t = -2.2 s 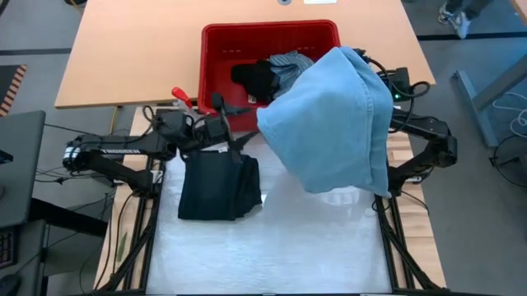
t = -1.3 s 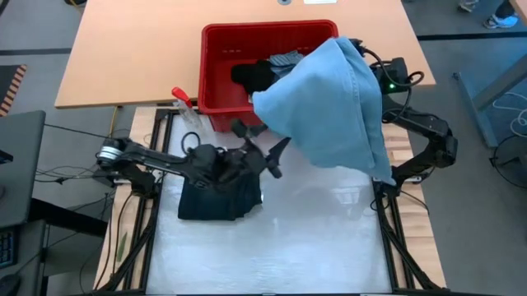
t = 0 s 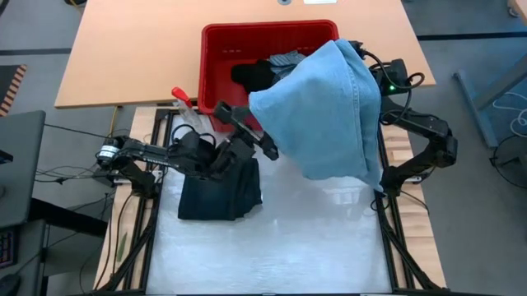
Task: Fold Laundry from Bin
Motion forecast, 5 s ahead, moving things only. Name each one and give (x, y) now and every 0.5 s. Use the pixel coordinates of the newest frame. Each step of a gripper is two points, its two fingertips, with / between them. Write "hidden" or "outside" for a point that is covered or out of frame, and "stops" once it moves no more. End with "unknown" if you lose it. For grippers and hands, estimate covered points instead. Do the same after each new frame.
light blue jeans: (324, 113) (321, 119) (320, 113) (324, 114) (327, 115) (322, 116) (318, 117) (306, 121) (269, 131) (250, 127) (234, 123)
robot's left gripper: (266, 100)/(283, 115) (236, 92)/(259, 104) (238, 94)/(260, 104) (225, 104)/(247, 116) (263, 112)/(277, 128) (271, 108)/(285, 127) (277, 102)/(288, 116) (258, 100)/(258, 100) (240, 91)/(240, 91) (224, 81)/(224, 81) (208, 76)/(208, 76)
robot's right gripper: (315, 74)/(314, 74) (315, 73)/(313, 73) (311, 70)/(310, 70) (315, 69)/(314, 69) (321, 71)/(319, 71) (316, 77)/(314, 77) (315, 83)/(314, 83) (326, 89)/(324, 89) (325, 118)/(324, 117) (333, 130)/(332, 130) (354, 57)/(351, 55)

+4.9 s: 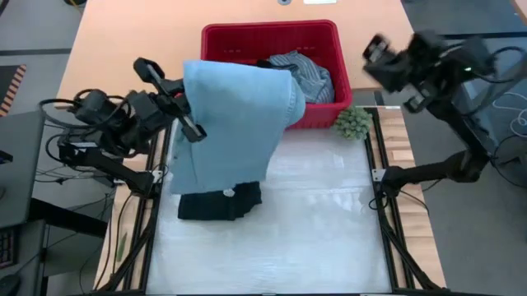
light blue jeans: (233, 122) (237, 129) (240, 137) (242, 142) (243, 144) (244, 143) (246, 143) (247, 145) (244, 146) (242, 147) (247, 150)
robot's left gripper: (205, 73)/(205, 73) (222, 92)/(222, 92) (233, 105)/(233, 105) (239, 107)/(239, 107) (240, 103)/(240, 104) (248, 109)/(248, 109) (250, 109)/(250, 109) (251, 111)/(251, 111) (250, 108)/(250, 108) (249, 111)/(249, 111) (233, 104)/(237, 114)
robot's right gripper: (358, 67)/(357, 66) (314, 74)/(302, 65) (279, 98)/(271, 85) (268, 114)/(267, 99) (268, 125)/(268, 110) (266, 122)/(268, 107) (279, 113)/(281, 99) (273, 123)/(272, 110) (259, 131)/(260, 115) (250, 119)/(250, 118) (281, 129)/(281, 128)

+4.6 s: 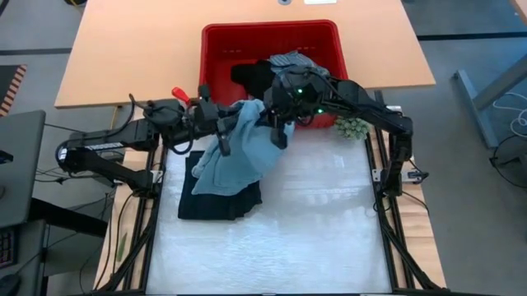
light blue jeans: (241, 147) (248, 150) (254, 153) (261, 156) (264, 159) (258, 149) (246, 127) (241, 119) (241, 122) (242, 123) (252, 126)
robot's left gripper: (246, 110)/(247, 113) (241, 113)/(243, 125) (261, 116)/(267, 140) (276, 117)/(280, 142) (282, 148)/(281, 151) (270, 128)/(270, 128) (235, 93)/(235, 93) (236, 86)/(236, 86) (236, 88)/(236, 88) (238, 92)/(238, 92) (239, 98)/(238, 101)
robot's right gripper: (253, 122)/(253, 121) (285, 130)/(285, 129) (288, 133)/(288, 132) (288, 137)/(288, 136) (291, 149)/(291, 148) (318, 136)/(312, 125) (313, 150)/(310, 140) (286, 132)/(287, 131) (286, 113)/(286, 113) (280, 99)/(280, 99) (294, 83)/(294, 83)

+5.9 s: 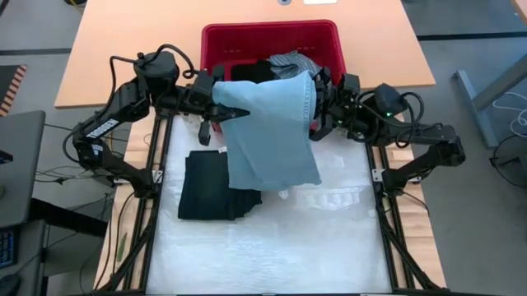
light blue jeans: (269, 131) (264, 133) (260, 134) (256, 135) (253, 136) (255, 140) (258, 143) (262, 147) (269, 149) (260, 140) (273, 152)
robot's left gripper: (249, 111)/(249, 111) (246, 107)/(246, 107) (245, 112)/(245, 112) (241, 115)/(241, 115) (239, 119)/(239, 119) (239, 124)/(239, 124) (240, 129)/(240, 130) (247, 122)/(244, 134) (255, 122)/(255, 123) (249, 112)/(249, 112) (265, 137)/(265, 137)
robot's right gripper: (288, 83)/(288, 83) (300, 99)/(301, 90) (297, 128)/(299, 108) (305, 116)/(311, 99) (308, 102)/(315, 86) (291, 106)/(298, 90) (282, 105)/(283, 102) (284, 110)/(285, 109) (287, 114)/(287, 112) (320, 129)/(322, 119) (321, 118)/(325, 105)

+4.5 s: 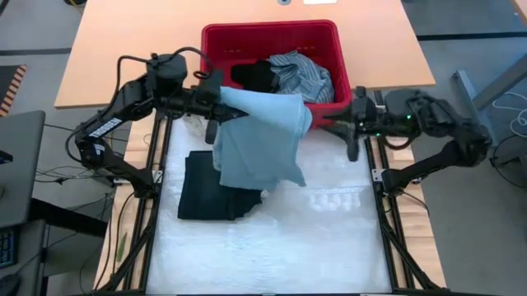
light blue jeans: (260, 140) (273, 152) (272, 154) (270, 154) (286, 160) (302, 167) (326, 174) (339, 189) (330, 210) (324, 218) (329, 214)
robot's left gripper: (249, 112)/(249, 112) (265, 137)/(265, 137) (273, 139)/(273, 139) (272, 139)/(272, 139) (271, 139)/(272, 142) (264, 123)/(264, 132) (268, 128)/(262, 136) (265, 123)/(259, 130) (262, 111)/(257, 118) (279, 155)/(276, 160) (290, 173)/(288, 178)
robot's right gripper: (320, 129)/(322, 119) (321, 118)/(325, 105) (288, 146)/(294, 131) (279, 156)/(288, 138) (284, 143)/(286, 138) (320, 155)/(319, 154) (349, 150)/(347, 150) (359, 170)/(356, 169) (338, 171)/(337, 170) (334, 170)/(335, 169) (350, 171)/(350, 170)

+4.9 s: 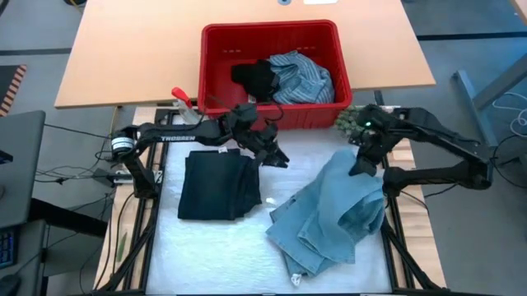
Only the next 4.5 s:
robot's left gripper: (288, 163)/(287, 168) (298, 202)/(300, 204) (297, 226)/(301, 228) (304, 221)/(310, 223) (318, 230)/(319, 231) (322, 228)/(322, 228) (300, 221)/(301, 223) (323, 196)/(324, 202) (325, 223)/(326, 226) (312, 225)/(312, 227)
robot's right gripper: (349, 174)/(350, 173) (351, 170)/(352, 169) (351, 166)/(352, 165) (350, 165)/(351, 164) (354, 167)/(354, 166) (361, 169)/(361, 168) (362, 168)/(363, 166) (363, 169)/(363, 167) (358, 168)/(361, 161) (379, 177)/(382, 173)

